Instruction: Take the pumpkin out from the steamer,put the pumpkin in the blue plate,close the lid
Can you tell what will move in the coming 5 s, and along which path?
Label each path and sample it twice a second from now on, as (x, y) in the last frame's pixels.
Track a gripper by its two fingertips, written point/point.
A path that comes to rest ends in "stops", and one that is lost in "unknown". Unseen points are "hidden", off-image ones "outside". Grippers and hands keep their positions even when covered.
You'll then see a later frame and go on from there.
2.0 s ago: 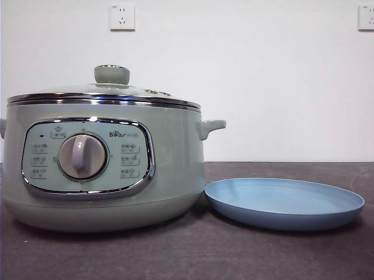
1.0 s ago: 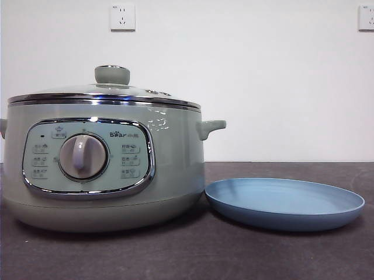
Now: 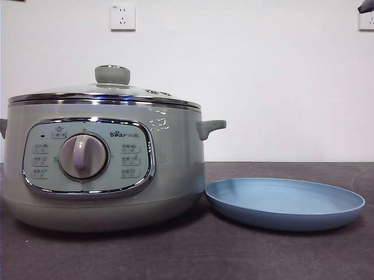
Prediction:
glass lid with knob: (105, 92) (105, 92) (105, 92) (106, 92) (106, 92) (89, 30) hidden hidden hidden hidden hidden
small orange pumpkin: hidden hidden hidden hidden hidden hidden hidden hidden hidden (124, 85) (253, 21)
left gripper: outside (70, 22)/(106, 1) (97, 83)/(135, 72) (102, 84)/(133, 79) (103, 84)/(132, 80) (77, 16)/(110, 10) outside outside outside outside outside
right gripper: (330, 0)/(359, 10) (331, 0)/(360, 12) (331, 0)/(360, 12) (331, 0)/(360, 12) (331, 0)/(359, 14) (311, 0)/(345, 31) (250, 2)/(289, 44) (139, 43)/(188, 68) (91, 118)/(144, 132) (90, 100)/(145, 99) (221, 20)/(277, 20)

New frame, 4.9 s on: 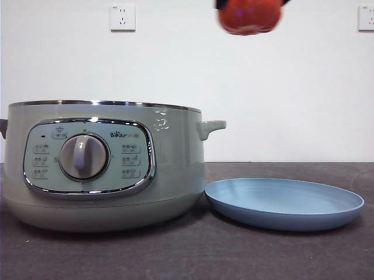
glass lid with knob: hidden hidden hidden (67, 0) (60, 3) (79, 33) (99, 75) (103, 89) (106, 88) (107, 92) (107, 93)
small orange pumpkin: (250, 10) (280, 94) (286, 162) (291, 186) stops
left gripper: outside outside outside outside outside (79, 30)/(112, 26) (95, 62)/(126, 60) (101, 79)/(132, 78) (104, 78)/(134, 76) (103, 84)/(134, 81) (86, 31)/(129, 15)
right gripper: (218, 8)/(273, 10) (247, 101)/(303, 93) (254, 169)/(309, 160) (256, 194)/(315, 186) (263, 126)/(319, 131) (285, 38)/(340, 52) (293, 12)/(349, 29) (293, 12)/(349, 29) (294, 13)/(349, 29) stops

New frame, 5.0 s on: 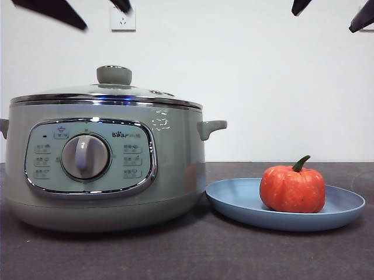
left gripper: (85, 29)/(129, 12) outside (0, 33)/(20, 23) (0, 40)/(18, 30) outside outside outside outside outside outside outside
right gripper: (295, 15)/(351, 32) (320, 12)/(353, 18) (350, 33)/(373, 43) (350, 32)/(373, 42) (351, 32)/(373, 42) (351, 32)/(373, 42) (351, 32)/(373, 42) (351, 32)/(373, 42) (351, 32)/(373, 42) outside outside

